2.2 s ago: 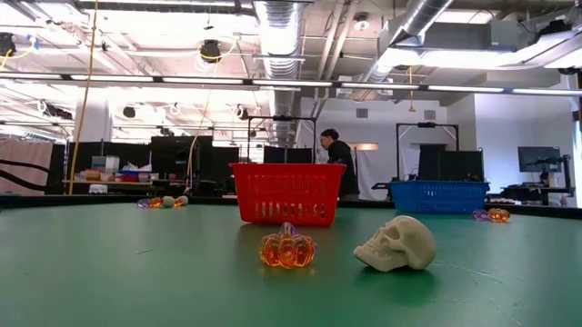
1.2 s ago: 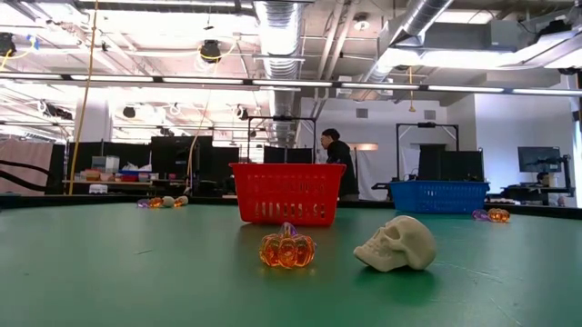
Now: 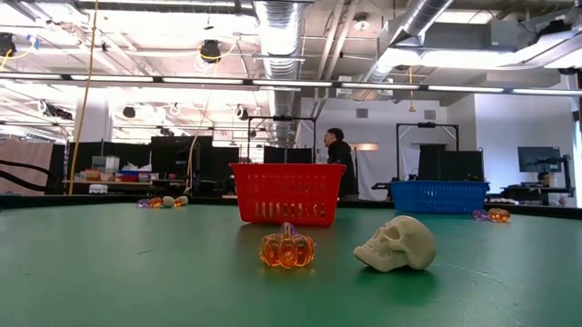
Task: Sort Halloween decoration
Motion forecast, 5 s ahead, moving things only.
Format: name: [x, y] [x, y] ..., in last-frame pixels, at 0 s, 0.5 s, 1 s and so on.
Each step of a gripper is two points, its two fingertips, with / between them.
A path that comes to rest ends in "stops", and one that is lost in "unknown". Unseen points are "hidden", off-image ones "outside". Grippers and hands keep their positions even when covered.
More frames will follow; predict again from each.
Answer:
robot's right gripper: outside outside outside outside outside [573, 47]/[560, 73] [266, 13]/[276, 37] [397, 123]/[388, 141] [294, 143]/[305, 160] [292, 197]/[301, 203] [294, 201]/[297, 204]

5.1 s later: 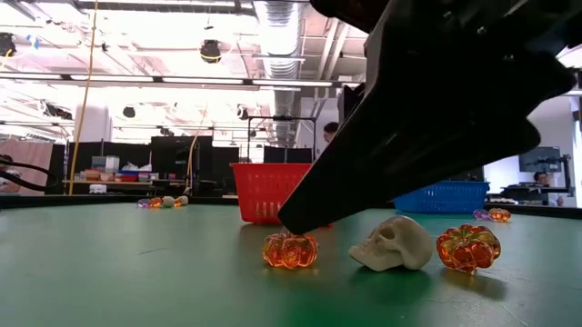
orange translucent pumpkin: [290, 251] [290, 251] [290, 251] [286, 251] [282, 235] [215, 148] hidden hidden hidden hidden hidden
robot's right gripper: [297, 205]/[297, 204] [293, 219]/[288, 216] [308, 239]/[295, 231] [292, 283]/[282, 265] [294, 277]/[287, 266] [221, 147]/[224, 156] outside outside outside [112, 67]/[135, 87] [378, 59]/[356, 67]

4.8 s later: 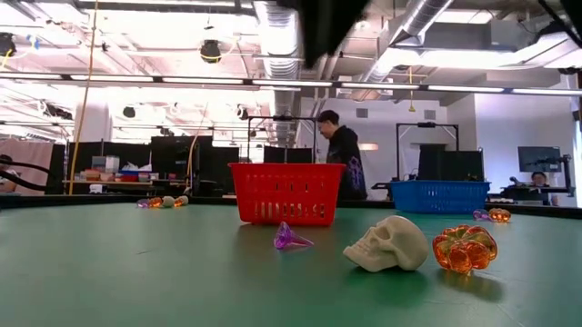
white toy skull: [182, 201] [182, 201] [182, 201] [182, 201] [182, 201] [182, 201] [183, 201] [188, 197] [223, 179] [278, 138] [294, 152]
robot's left gripper: outside [248, 43]/[248, 43] [201, 163]/[201, 163] [187, 180]/[196, 181] [177, 188]/[191, 190] [177, 193]/[192, 194] [175, 201]/[190, 203] [182, 202]/[188, 203] [228, 180]/[233, 180] [286, 142]/[289, 141] [307, 154]/[310, 154]
robot's right gripper: [333, 61]/[313, 73] [365, 77]/[361, 86] [372, 79]/[369, 89] [365, 80]/[363, 82] [367, 91]/[365, 91] stops

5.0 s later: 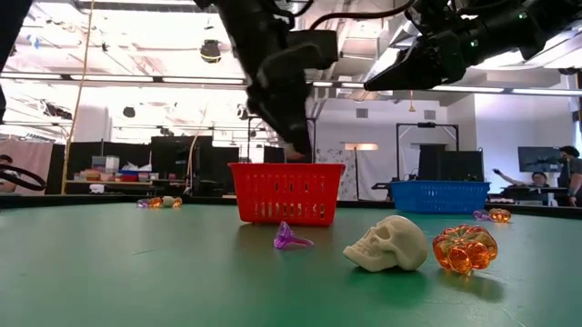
orange translucent pumpkin: [176, 203] [176, 203] [176, 203] [176, 203] [176, 203] [176, 203] [176, 203] [174, 193] [135, 110] hidden hidden
robot's left gripper: [307, 154]/[310, 154] [297, 150]/[301, 152] [225, 124]/[227, 130] [178, 170]/[189, 172] [178, 182]/[190, 183] [173, 201]/[185, 203] [171, 206]/[183, 208] [176, 194]/[181, 194] [172, 124]/[176, 118] outside outside
robot's right gripper: [368, 87]/[365, 87] [369, 88]/[365, 89] [369, 88]/[365, 88] [368, 87]/[365, 88] [368, 86]/[365, 87] [368, 85]/[365, 86] [368, 85]/[365, 86] [368, 85]/[365, 86] [369, 85]/[365, 86] [369, 85]/[365, 86] [374, 21]/[362, 37]

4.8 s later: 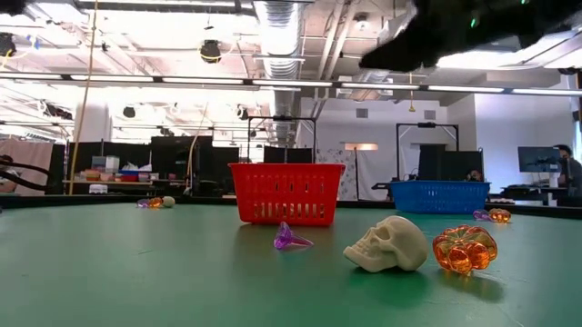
robot's left gripper: outside outside outside outside [217, 7]/outside [220, 18]/[189, 2] [213, 31]/[181, 17] outside outside outside outside
robot's right gripper: [363, 59]/[360, 66] outside outside/[540, 29] outside outside outside outside outside [437, 123]/[437, 123] [431, 150]/[432, 150] [436, 161]/[444, 158]

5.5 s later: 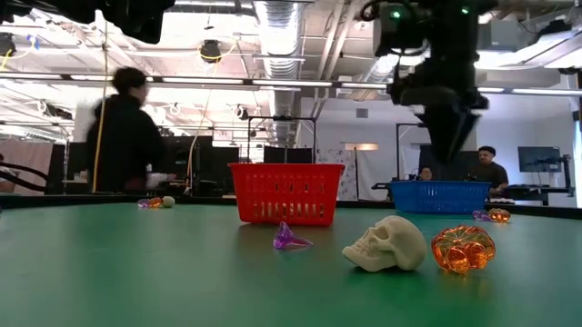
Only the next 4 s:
purple plastic ring: [481, 215] [481, 215] [481, 215] [473, 208] [459, 191] [438, 206] stops
robot's left gripper: outside outside outside outside [173, 1]/outside [173, 1]/outside [173, 12]/outside stops
robot's right gripper: [442, 165]/[451, 162] [489, 210]/[502, 202] [472, 220]/[487, 215] [476, 219]/[483, 217] [465, 202]/[468, 202] [421, 150]/[424, 149] [429, 161]/[432, 160] [437, 193]/[449, 191] [430, 210]/[445, 208]

